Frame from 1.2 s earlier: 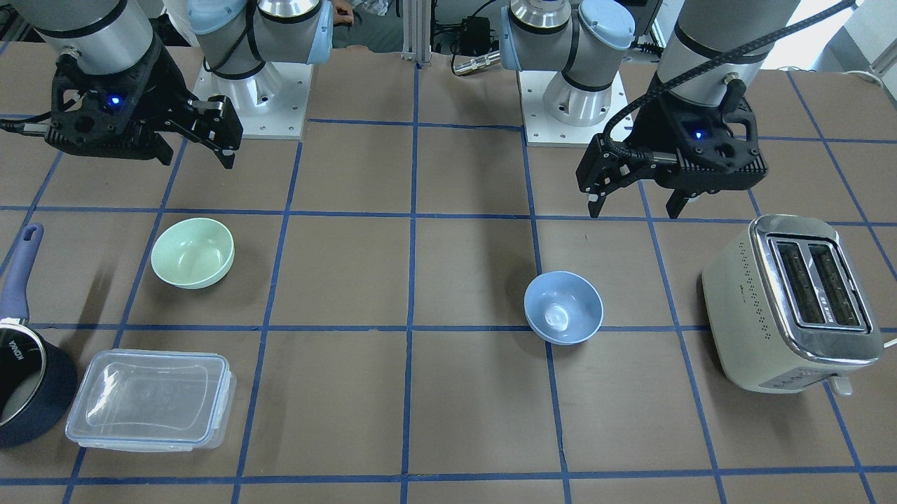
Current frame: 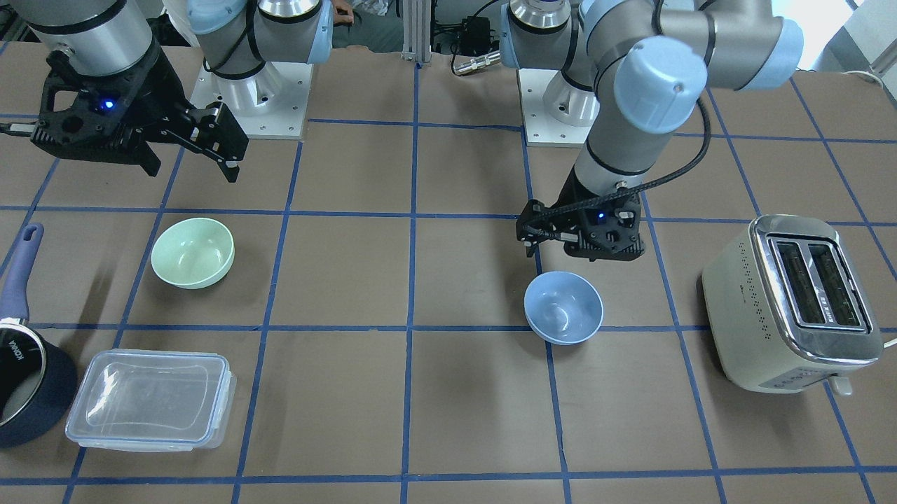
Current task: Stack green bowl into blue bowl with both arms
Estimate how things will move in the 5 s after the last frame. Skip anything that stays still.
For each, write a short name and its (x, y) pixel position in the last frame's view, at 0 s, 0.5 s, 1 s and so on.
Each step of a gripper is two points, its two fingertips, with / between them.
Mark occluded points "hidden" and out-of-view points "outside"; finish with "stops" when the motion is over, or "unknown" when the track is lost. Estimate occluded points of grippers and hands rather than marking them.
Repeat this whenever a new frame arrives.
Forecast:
blue bowl: (563, 308) (563, 308) (551, 306) (501, 300) (452, 294) (435, 298) (420, 301) (406, 305) stops
green bowl: (192, 253) (192, 253) (192, 253) (192, 253) (192, 253) (192, 253) (192, 253) (192, 254) (199, 259) (226, 265) (300, 271)
robot's left gripper: (588, 260)/(531, 256) (555, 294)/(508, 290) (536, 308)/(508, 306) (508, 314)/(504, 314) (417, 303)/(413, 303) (384, 308)/(379, 308) (459, 314)/(413, 310) (594, 236)/(526, 228) (639, 217)/(567, 205) (675, 197)/(602, 190) (678, 192)/(605, 185)
robot's right gripper: (232, 175)/(160, 170) (232, 176)/(160, 172) (231, 181)/(159, 178) (234, 184)/(162, 183) (202, 198)/(133, 201) (177, 231)/(118, 236) (183, 249)/(131, 251) (180, 256)/(149, 258) (166, 259)/(163, 260) (181, 267)/(179, 267) (269, 263)/(267, 263)

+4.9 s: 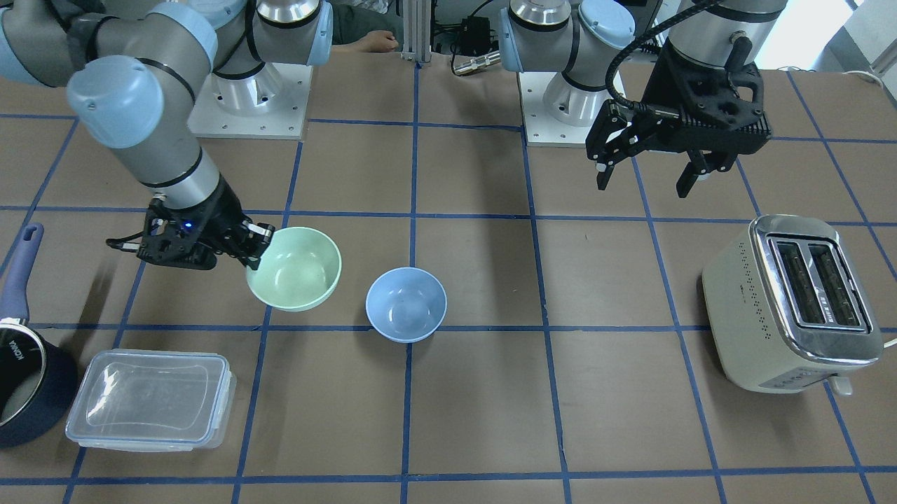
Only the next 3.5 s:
green bowl: (294, 269) (343, 283) (391, 298) (406, 302) stops
robot's right gripper: (256, 264)/(254, 264) (347, 271)/(344, 271) (365, 292)/(362, 291) (379, 297)/(341, 289) (340, 270)/(280, 263) (267, 213)/(196, 211) (245, 190)/(170, 189) (248, 189)/(173, 185)

